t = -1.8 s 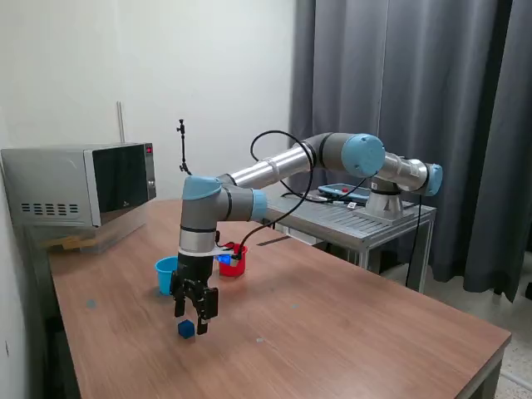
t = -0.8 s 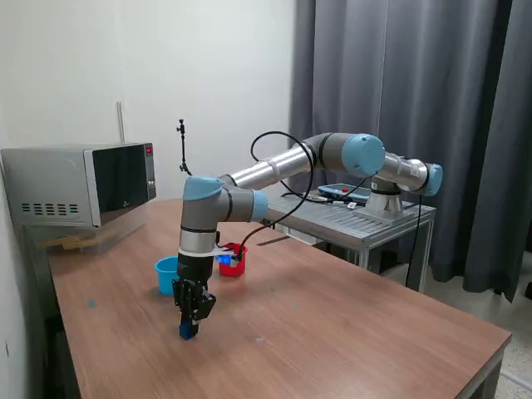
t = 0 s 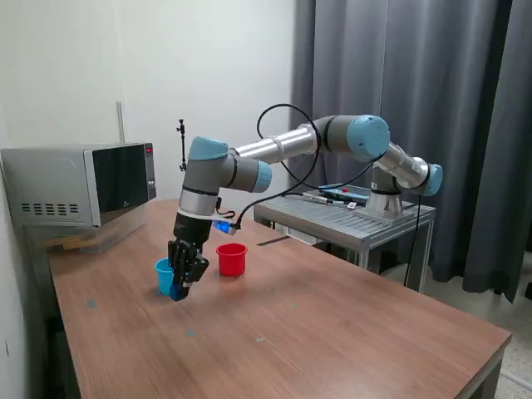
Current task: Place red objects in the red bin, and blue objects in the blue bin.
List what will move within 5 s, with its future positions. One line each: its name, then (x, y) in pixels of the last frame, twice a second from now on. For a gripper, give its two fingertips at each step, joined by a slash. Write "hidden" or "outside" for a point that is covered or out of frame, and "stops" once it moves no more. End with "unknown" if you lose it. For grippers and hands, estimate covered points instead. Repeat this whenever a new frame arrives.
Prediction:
blue cube: (178, 292) (174, 266) (170, 257) (176, 254) (181, 250) (185, 249) (185, 249) (185, 250) (184, 253) (182, 255) (181, 258)
gripper: (180, 295)/(180, 295) (175, 269)/(175, 269) (172, 258)/(172, 258) (173, 252)/(173, 252) (181, 246)/(181, 246) (189, 251)/(189, 251) (189, 251)/(189, 251) (188, 251)/(188, 251) (186, 252)/(186, 252) (183, 255)/(183, 255) (183, 258)/(183, 258)

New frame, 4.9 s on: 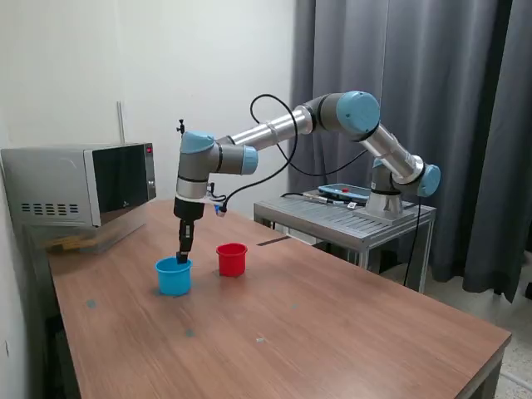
gripper: (183, 258)/(183, 258) (182, 258)/(182, 258) (180, 257)/(180, 257) (179, 257)/(179, 257) (179, 257)/(179, 257) (180, 245)/(180, 261) (184, 223)/(187, 237) (247, 155)/(264, 163) (304, 136)/(328, 141) (320, 135)/(344, 139) (318, 131)/(340, 136)

